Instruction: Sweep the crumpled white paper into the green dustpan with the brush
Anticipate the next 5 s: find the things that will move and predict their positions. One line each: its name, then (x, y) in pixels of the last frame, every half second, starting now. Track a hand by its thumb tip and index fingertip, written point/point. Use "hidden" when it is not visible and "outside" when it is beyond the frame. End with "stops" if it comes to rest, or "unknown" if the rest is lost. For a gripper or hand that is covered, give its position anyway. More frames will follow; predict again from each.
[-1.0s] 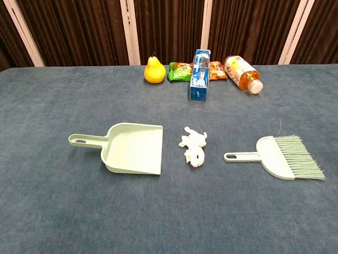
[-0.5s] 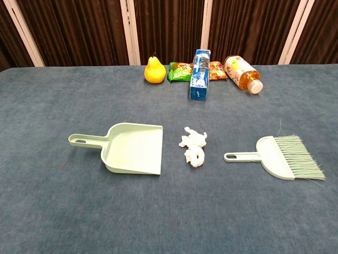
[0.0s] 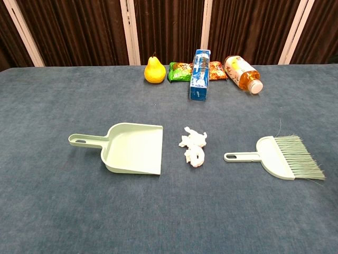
green dustpan: (128, 148) (128, 148) (128, 148) (128, 148) (128, 148) (128, 148) (128, 148) (128, 148) (128, 148) (133, 149) (145, 152)
green hand brush: (281, 158) (281, 158) (281, 158) (281, 158) (280, 159) (258, 131) (258, 117) (263, 116) (264, 117) (252, 122) (226, 129)
left robot hand: outside outside outside outside outside outside (35, 139)/(65, 95) (72, 146)/(87, 124) (85, 148)/(94, 135) (90, 149)/(98, 137) (102, 149)/(110, 137)
right robot hand: outside (265, 147)/(253, 124) (254, 162)/(246, 143) (256, 166)/(252, 151) (253, 164)/(251, 152) (244, 120)/(244, 106) (250, 101)/(252, 85) (257, 99)/(259, 83) (259, 102)/(262, 84) (248, 106)/(251, 87) (220, 113)/(223, 94)

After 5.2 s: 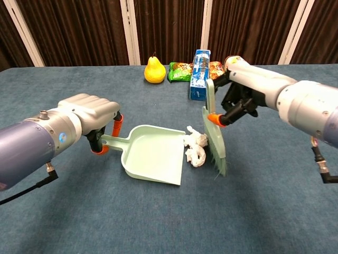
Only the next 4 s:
green dustpan: (149, 153) (156, 154) (156, 155) (158, 156) (159, 156) (157, 158) stops
green hand brush: (215, 132) (186, 120) (193, 118) (201, 142) (169, 136) (201, 108) (254, 90) (277, 114) (259, 150)
crumpled white paper wad: (195, 138) (171, 140) (158, 145) (159, 146) (154, 144) (154, 146) stops
curled crumpled white paper: (195, 156) (178, 161) (164, 166) (165, 167) (153, 166) (145, 167) (142, 168) stops
left robot hand: (107, 149)/(115, 137) (114, 153)/(120, 141) (115, 155)/(121, 142) (116, 156)/(121, 143) (118, 156)/(123, 144) (106, 150)/(123, 114) (76, 139)/(100, 84) (30, 133)/(55, 71) (13, 139)/(39, 73)
right robot hand: (209, 116)/(212, 96) (177, 102)/(181, 83) (185, 101)/(187, 79) (191, 126)/(193, 107) (158, 118)/(161, 99) (195, 92)/(198, 70) (251, 78)/(251, 58) (273, 106)/(263, 76) (254, 139)/(234, 86)

